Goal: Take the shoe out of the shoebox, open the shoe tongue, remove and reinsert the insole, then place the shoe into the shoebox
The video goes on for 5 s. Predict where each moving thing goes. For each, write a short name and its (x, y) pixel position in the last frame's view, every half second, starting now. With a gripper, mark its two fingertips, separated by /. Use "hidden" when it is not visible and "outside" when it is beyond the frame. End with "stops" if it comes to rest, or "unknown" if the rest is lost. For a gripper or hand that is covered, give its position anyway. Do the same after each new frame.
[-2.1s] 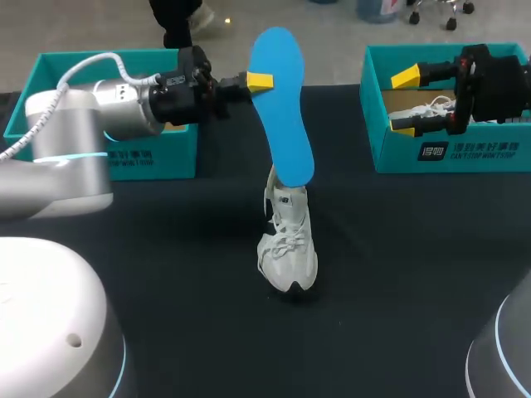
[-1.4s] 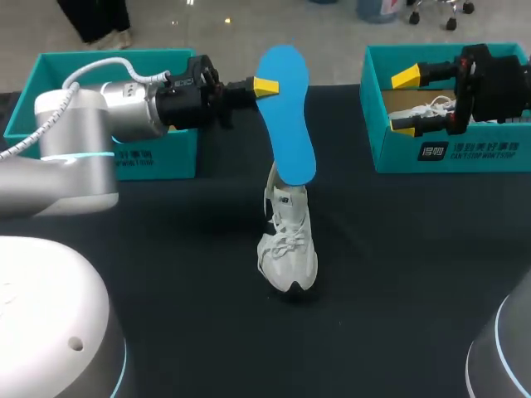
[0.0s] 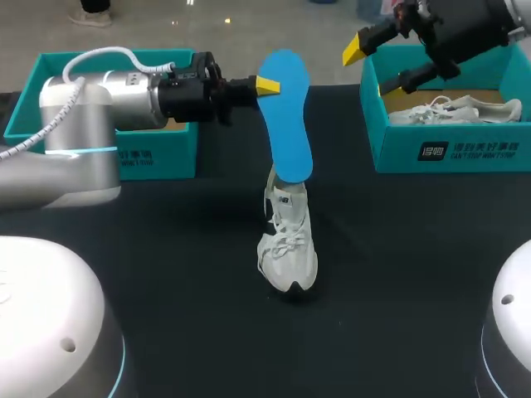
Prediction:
robot's right gripper: (345, 63)/(377, 90) (337, 64)/(379, 85) (286, 72)/(337, 84) (267, 74)/(323, 77) (262, 83)/(319, 81) (259, 81)/(316, 79) (260, 81)/(317, 79) (260, 81)/(317, 80) (260, 81)/(317, 80) (259, 61)/(316, 70) (293, 61)/(344, 80)

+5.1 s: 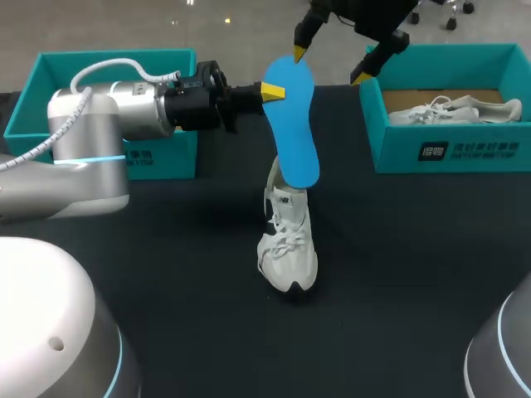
robot's right gripper: (298, 61)/(347, 80) (303, 61)/(348, 86) (323, 57)/(355, 86) (339, 66)/(359, 102) (347, 72)/(360, 110) (347, 72)/(360, 109) (346, 71)/(360, 109) (348, 69)/(361, 107) (350, 80)/(361, 114) (353, 92)/(363, 125) (358, 97)/(363, 130)

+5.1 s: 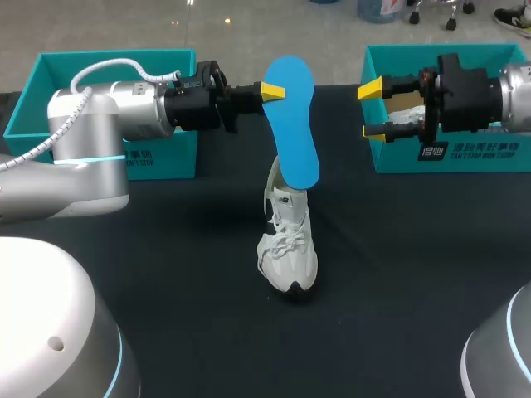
blue and black insole: (291, 120) (291, 119) (288, 103) (287, 96) (287, 96) (283, 86) (280, 80) (277, 80) (274, 81) (273, 83) (276, 89)
robot's left gripper: (284, 98)/(284, 95) (284, 97)/(284, 94) (284, 88)/(284, 87) (282, 89)/(282, 89) (282, 89)/(282, 90) (278, 85)/(278, 86) (275, 82)/(275, 84) (270, 80)/(270, 83) (270, 85)/(270, 88) (268, 87)/(268, 90) (272, 94)/(272, 97)

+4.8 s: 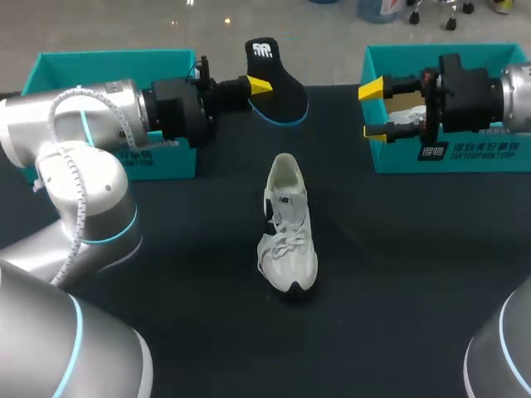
blue and black insole: (275, 85) (278, 96) (284, 102) (295, 96) (297, 90) (298, 90) (299, 90) (303, 92) (306, 90) (309, 88) (312, 83)
robot's left gripper: (270, 89)/(270, 92) (273, 104)/(273, 107) (280, 112)/(280, 115) (290, 100)/(289, 102) (294, 97)/(294, 100) (294, 96)/(294, 98) (294, 97)/(294, 99) (287, 89)/(287, 109) (257, 96)/(257, 126) (218, 102)/(215, 128) (196, 117)/(190, 142)
robot's right gripper: (359, 97)/(363, 130) (359, 97)/(363, 130) (348, 86)/(353, 119) (318, 87)/(324, 112) (299, 92)/(304, 109) (296, 95)/(299, 105) (297, 102)/(298, 104) (301, 103)/(301, 105) (307, 101)/(307, 103) (309, 101)/(309, 102) (311, 97)/(311, 98)

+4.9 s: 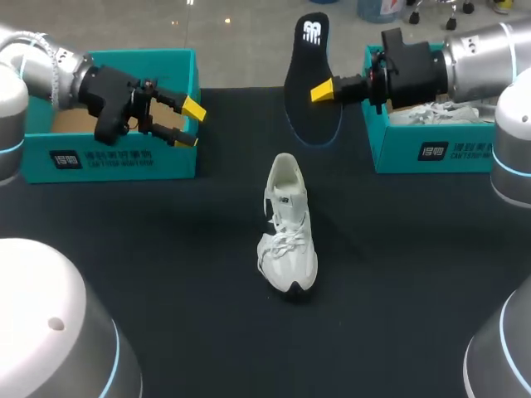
blue and black insole: (313, 85) (308, 79) (303, 73) (300, 68) (292, 64) (274, 62) (261, 66) (262, 71) (267, 86) (269, 95) (265, 102)
robot's left gripper: (202, 117)/(195, 142) (184, 115)/(175, 139) stops
robot's right gripper: (311, 98)/(312, 99) (306, 96)/(306, 97) (300, 91)/(301, 92) (299, 89)/(299, 90) (295, 87)/(296, 88) (270, 88)/(270, 88) (258, 89)/(258, 89) (261, 99)/(261, 98) (269, 119)/(269, 119) (270, 122)/(270, 122) (265, 125)/(266, 124)

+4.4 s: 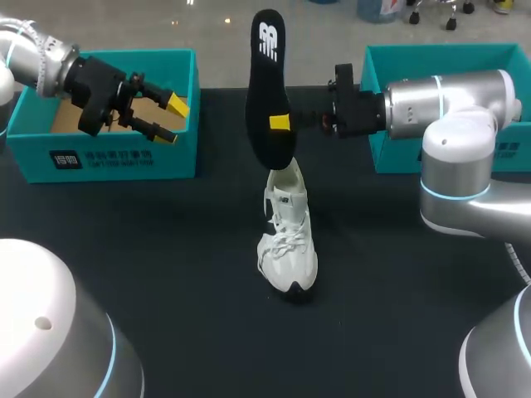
blue and black insole: (270, 94) (266, 101) (261, 108) (259, 114) (260, 118) (263, 119) (266, 121) (268, 123) (270, 124) (272, 125) (275, 126)
robot's right gripper: (269, 123)/(270, 122) (267, 126)/(267, 125) (261, 134)/(262, 134) (255, 140)/(256, 139) (259, 145)/(260, 144) (260, 138)/(260, 137) (264, 145)/(264, 145) (267, 143)/(267, 143) (269, 145)/(269, 145) (270, 150)/(271, 150) (275, 147)/(275, 147)

